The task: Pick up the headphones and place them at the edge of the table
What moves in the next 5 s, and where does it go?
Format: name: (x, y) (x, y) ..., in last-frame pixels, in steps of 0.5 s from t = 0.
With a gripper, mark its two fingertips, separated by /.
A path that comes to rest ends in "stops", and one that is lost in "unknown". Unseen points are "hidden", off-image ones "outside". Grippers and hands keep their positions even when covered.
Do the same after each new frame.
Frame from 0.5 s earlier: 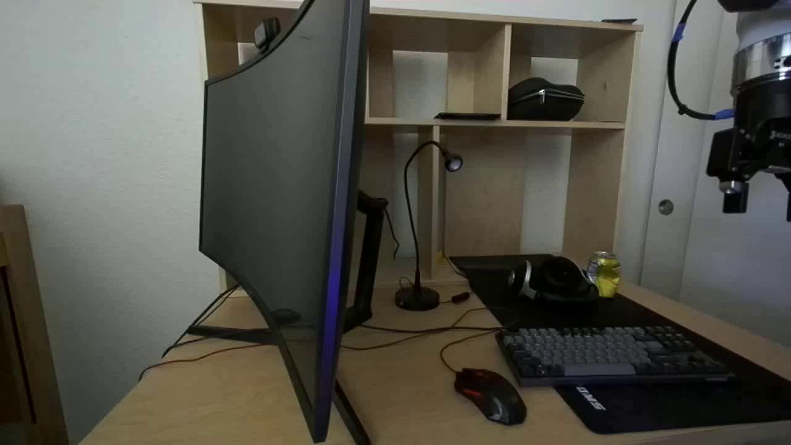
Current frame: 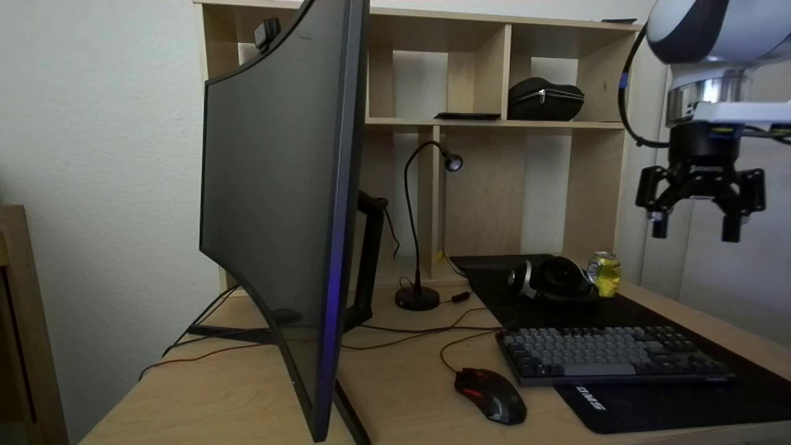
black and silver headphones: (552, 279) (552, 279) (552, 279) (552, 279) (552, 279) (552, 279) (551, 279) (557, 267) (582, 234) (623, 211) (714, 233)
black robot gripper: (659, 237)/(730, 241) (634, 248)/(697, 256) (610, 259)/(663, 270) (589, 270)/(634, 283) (578, 278)/(620, 291) (566, 286)/(605, 299) (565, 292)/(592, 302) (586, 284)/(595, 287) (620, 250)/(629, 253) (672, 227)/(681, 230) (775, 253)/(785, 257)

